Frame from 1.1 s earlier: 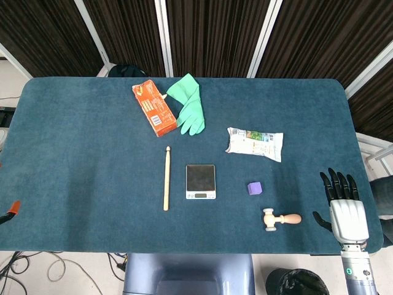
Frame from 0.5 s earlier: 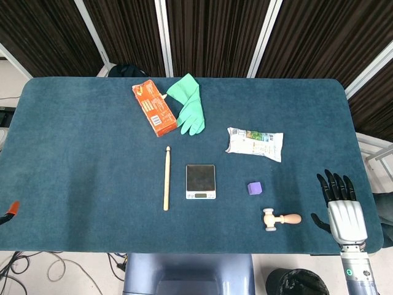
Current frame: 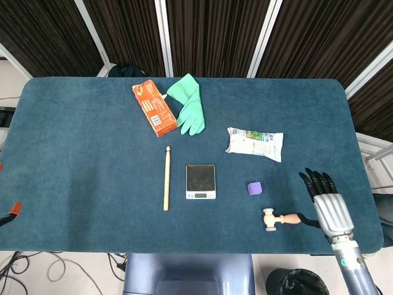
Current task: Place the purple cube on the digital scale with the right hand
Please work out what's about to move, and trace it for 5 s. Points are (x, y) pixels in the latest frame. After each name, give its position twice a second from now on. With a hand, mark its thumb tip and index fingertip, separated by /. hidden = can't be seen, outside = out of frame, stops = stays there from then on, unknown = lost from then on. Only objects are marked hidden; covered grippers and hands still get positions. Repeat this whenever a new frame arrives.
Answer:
purple cube: (255, 188) (255, 188) (255, 188) (255, 188) (252, 187) (241, 184) (217, 179) (202, 180) (197, 178) stops
right robot hand: (299, 214)/(300, 174) (269, 199)/(262, 165) (257, 196)/(250, 172) (259, 196)/(255, 178) (256, 194)/(253, 180) (245, 191)/(241, 177) (222, 186)/(216, 172) (206, 186)/(199, 169) (206, 184)/(194, 152) (232, 181)/(222, 147) (281, 192)/(277, 154)

